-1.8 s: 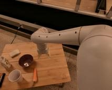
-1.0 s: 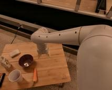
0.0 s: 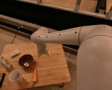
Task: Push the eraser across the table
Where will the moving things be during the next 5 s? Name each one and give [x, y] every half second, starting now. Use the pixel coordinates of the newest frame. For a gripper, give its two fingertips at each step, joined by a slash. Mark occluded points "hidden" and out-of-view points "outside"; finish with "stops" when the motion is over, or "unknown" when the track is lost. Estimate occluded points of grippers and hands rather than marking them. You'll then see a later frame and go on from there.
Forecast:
robot's right gripper: [40, 59]/[51, 57] [40, 59]/[51, 57] [37, 59]/[47, 57] [27, 61]/[38, 56] [15, 67]/[25, 59] [7, 73]/[17, 62] [3, 76]/[12, 64] [0, 79]/[6, 70] [2, 77]/[3, 76] [3, 79]/[3, 78] [4, 80]/[4, 79]

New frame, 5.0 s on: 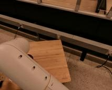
robot's right gripper: [4, 80]/[4, 79] [5, 80]/[6, 79] [4, 81]/[4, 80] [3, 82]/[3, 81] outside outside outside outside outside outside outside

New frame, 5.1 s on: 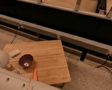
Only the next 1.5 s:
robot's right gripper: outside outside outside [3, 62]/[4, 62]

